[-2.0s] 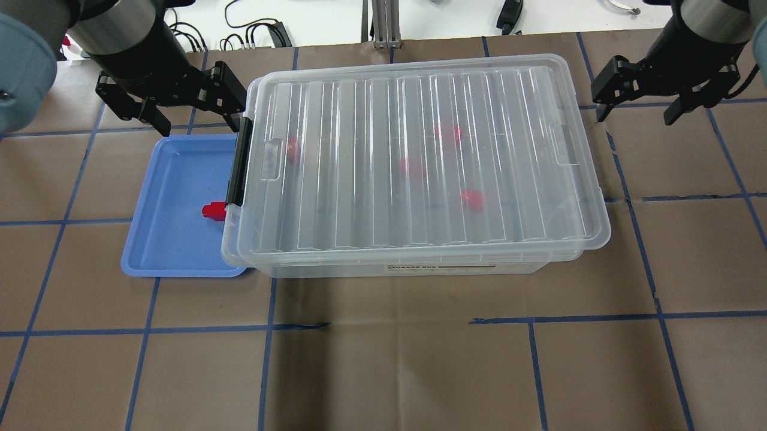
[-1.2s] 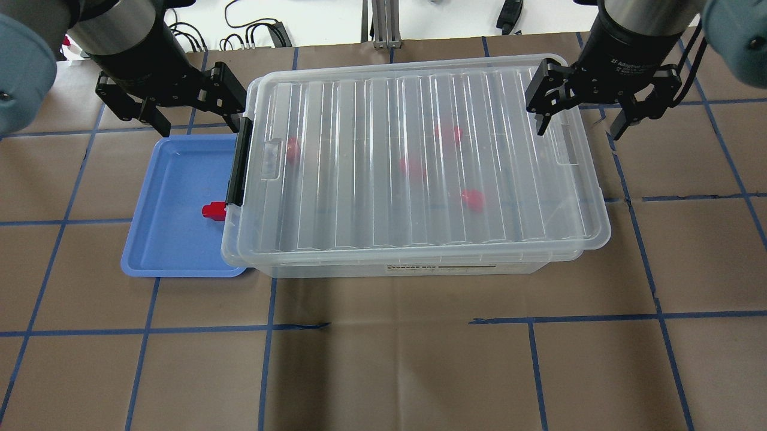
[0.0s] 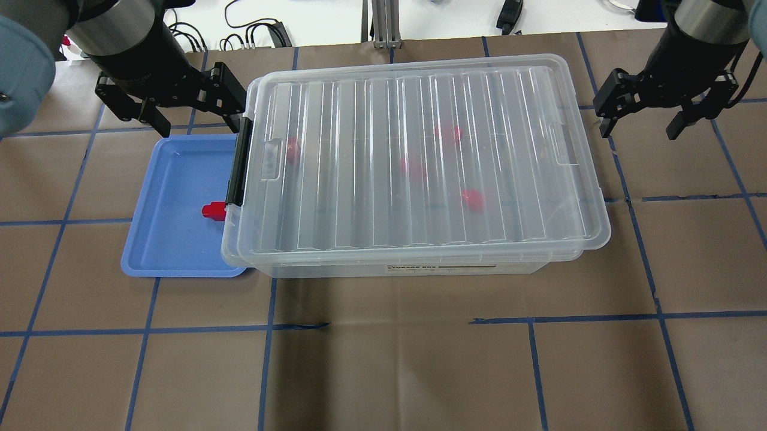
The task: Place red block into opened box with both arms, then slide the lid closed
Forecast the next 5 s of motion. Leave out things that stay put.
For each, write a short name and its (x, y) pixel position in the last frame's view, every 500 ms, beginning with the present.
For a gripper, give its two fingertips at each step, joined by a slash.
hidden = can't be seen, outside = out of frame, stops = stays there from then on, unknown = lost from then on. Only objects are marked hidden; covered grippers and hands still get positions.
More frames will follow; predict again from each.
clear plastic lid: (418, 162) (418, 162) (418, 162) (423, 162) (439, 162) (467, 162) (504, 165) (530, 166) (541, 168) (552, 166) (557, 165)
robot's left gripper: (171, 132)/(235, 127) (172, 131)/(234, 130) (174, 129)/(225, 151) (181, 136)/(204, 180) (175, 150)/(172, 198) (182, 172)/(176, 217) (206, 181)/(203, 222) (211, 188)/(210, 226) (218, 193)/(217, 229) (220, 205)/(220, 222) (216, 202)/(216, 216)
robot's right gripper: (604, 134)/(666, 136) (589, 157)/(644, 159) (580, 162)/(633, 165) (578, 164)/(630, 166) (595, 167)/(648, 161) (627, 162)/(679, 155) (669, 161)/(724, 154) (696, 163)/(754, 156) (706, 166)/(766, 160) (721, 174)/outside (727, 171)/outside

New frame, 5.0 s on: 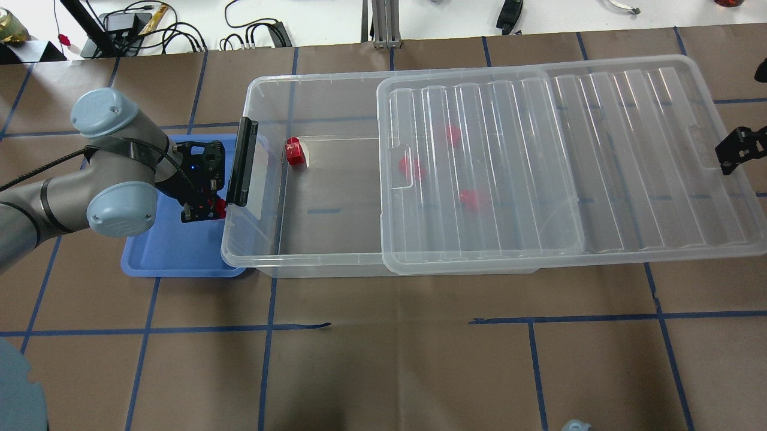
red block: (215, 208) (217, 188) (235, 174) (285, 171) (312, 181) (320, 195) (324, 202) stops
robot's left gripper: (215, 201)/(215, 215) (210, 185)/(209, 200) (237, 158)/(238, 175) (293, 157)/(296, 173) (319, 169)/(322, 184) (326, 188)/(328, 202) (326, 186)/(329, 204) (304, 145)/(312, 186) (254, 126)/(279, 169) (210, 129)/(265, 151) (195, 140)/(261, 138)
robot's right gripper: (728, 169)/outside (743, 151)/outside (748, 144)/outside (699, 108)/outside (582, 101)/(652, 110) (526, 111)/(593, 123) (523, 106)/(589, 118) (523, 104)/(590, 116) (547, 102)/(614, 111) (663, 99)/(733, 101) outside

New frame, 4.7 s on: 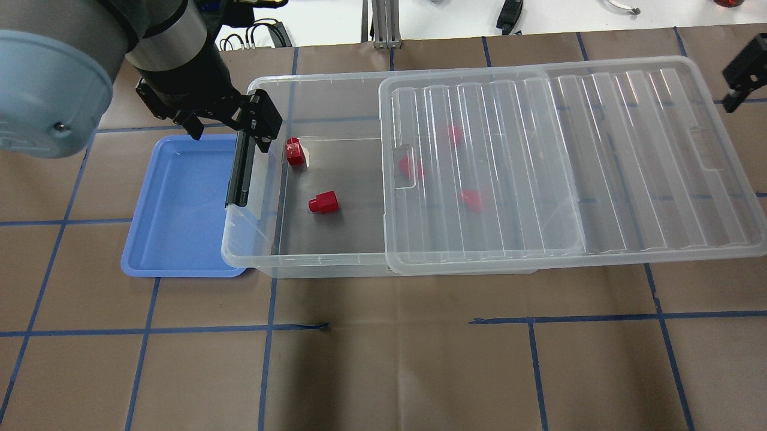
clear plastic lid: (558, 165) (558, 165) (559, 166) (560, 166) (560, 166) (556, 166) (544, 163) (525, 159) (503, 156) (486, 159) (470, 164)
robot's left gripper: (203, 135)/(265, 145) (190, 141)/(256, 136) (185, 139)/(251, 133) (171, 134)/(237, 130) stops
robot's right gripper: (727, 108)/outside outside outside outside outside (759, 223)/outside (746, 220)/outside (722, 214)/outside (697, 206)/(753, 211) (680, 201)/(735, 205) (663, 197)/(718, 202)

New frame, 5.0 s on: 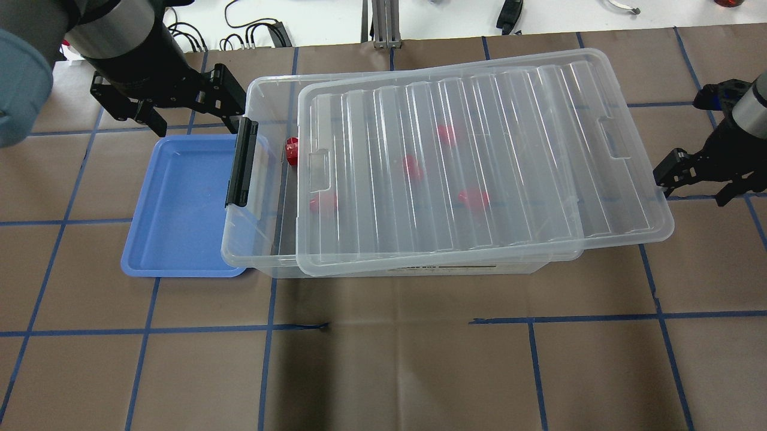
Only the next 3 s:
clear plastic lid: (469, 164) (454, 172) (448, 172) (435, 174) (425, 175) stops
robot's right gripper: (662, 198)/(717, 202) (649, 211)/(704, 217) (642, 214)/(697, 224) (626, 211)/(681, 223) (611, 208)/(665, 220) (616, 186)/(672, 196) (622, 135)/(687, 140)

